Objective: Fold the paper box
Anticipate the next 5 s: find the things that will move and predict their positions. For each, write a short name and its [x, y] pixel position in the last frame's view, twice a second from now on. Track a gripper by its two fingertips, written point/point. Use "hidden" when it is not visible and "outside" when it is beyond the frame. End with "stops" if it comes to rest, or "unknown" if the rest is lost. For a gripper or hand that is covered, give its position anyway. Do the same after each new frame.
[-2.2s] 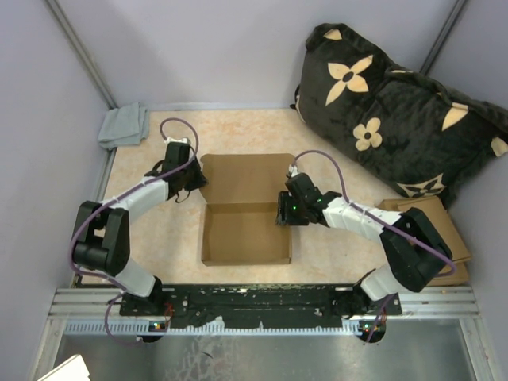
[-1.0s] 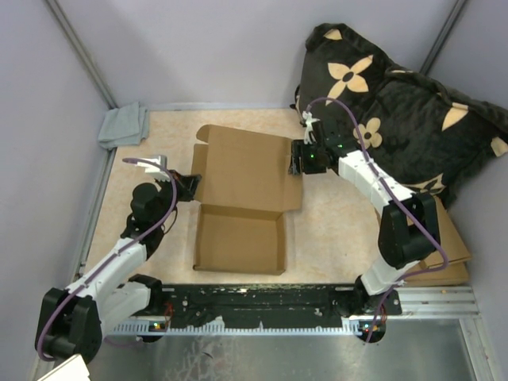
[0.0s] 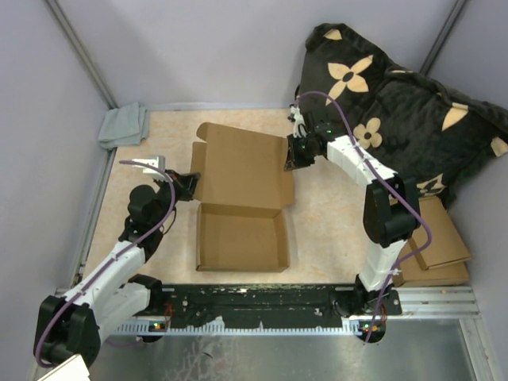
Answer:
brown cardboard box: [242, 198] [251, 186] [255, 180] [254, 184] [253, 187] [253, 189] [251, 190] [252, 182] [254, 178] [252, 187] [252, 186]
robot's left gripper: [198, 173]/[198, 173] [180, 144]/[194, 144] [187, 148]/[199, 149] [188, 153]/[201, 155] [195, 156]/[198, 157] [202, 157]/[202, 157] [202, 162]/[202, 162] [204, 149]/[204, 149] [207, 152]/[207, 152] [206, 161]/[206, 161] [206, 164]/[206, 164]
robot's right gripper: [286, 169]/[286, 169] [295, 153]/[295, 153] [296, 147]/[296, 147] [297, 154]/[297, 154] [296, 157]/[296, 157] [292, 154]/[296, 153] [295, 163]/[296, 163] [296, 149]/[296, 149] [296, 158]/[296, 158] [294, 164]/[294, 164] [292, 162]/[293, 162]

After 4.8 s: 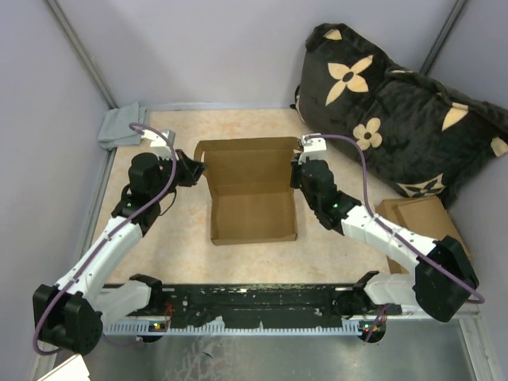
brown cardboard box: [252, 188] [253, 181] [252, 173] [251, 179] [249, 199] [250, 204] [251, 206] [252, 210] [251, 211] [255, 198] [256, 184]
robot's left gripper: [206, 164]/[206, 164] [210, 155]/[210, 155] [209, 148]/[209, 148] [208, 155]/[208, 155] [204, 178]/[210, 179] [193, 201]/[203, 199] [181, 191]/[191, 189] [202, 199]/[213, 196] [207, 205]/[217, 203] [214, 199]/[223, 197] [210, 174]/[225, 171]
robot's right gripper: [292, 164]/[292, 164] [292, 155]/[293, 155] [289, 147]/[290, 147] [289, 156]/[291, 156] [287, 187]/[293, 185] [293, 222]/[303, 221] [305, 216]/[323, 217] [288, 204]/[309, 206] [280, 212]/[296, 212] [282, 194]/[293, 194] [282, 173]/[299, 174]

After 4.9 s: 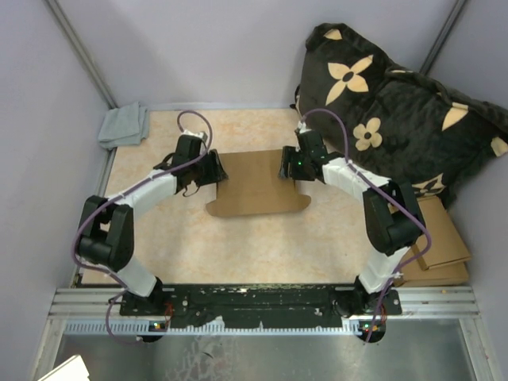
robot's left gripper: [214, 180]/[226, 177] [204, 191]/[221, 190] [209, 203]/[224, 202] [211, 207]/[226, 206] [216, 210]/[229, 210] [221, 209]/[232, 209] stops
robot's right gripper: [280, 176]/[296, 177] [285, 183]/[310, 184] [286, 206]/[310, 205] [285, 203]/[308, 201] [280, 206]/[301, 204] [280, 206]/[299, 203] [282, 206]/[301, 203] stops

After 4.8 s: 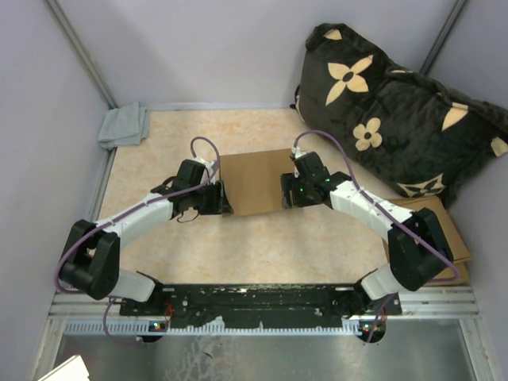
robot's left gripper: [222, 212]/[232, 211] [220, 211]/[230, 210] [220, 208]/[224, 208] [216, 178]/[218, 177] [238, 176]/[239, 176] [243, 175]/[243, 175] [244, 173]/[244, 173] [259, 165]/[260, 165] [276, 172]/[277, 172] [275, 177]/[275, 177] [275, 181]/[279, 181]
robot's right gripper: [284, 204]/[302, 201] [286, 203]/[302, 201] [295, 206]/[301, 205] [281, 199]/[281, 199] [245, 213]/[245, 213] [234, 206]/[234, 206] [244, 201]/[244, 201] [297, 206]/[297, 206] [298, 208]/[298, 208] [296, 191]/[296, 191] [294, 187]/[294, 187]

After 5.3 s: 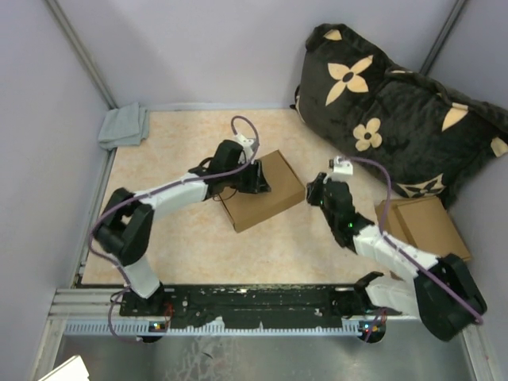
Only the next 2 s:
robot's left gripper: [262, 188]/[270, 189] [216, 213]/[232, 209] [222, 213]/[239, 209] [222, 203]/[240, 199] [205, 186]/[230, 184]
robot's right gripper: [309, 183]/[312, 183] [283, 171]/[298, 171] [279, 181]/[293, 181] [289, 200]/[304, 200] [300, 174]/[326, 175]

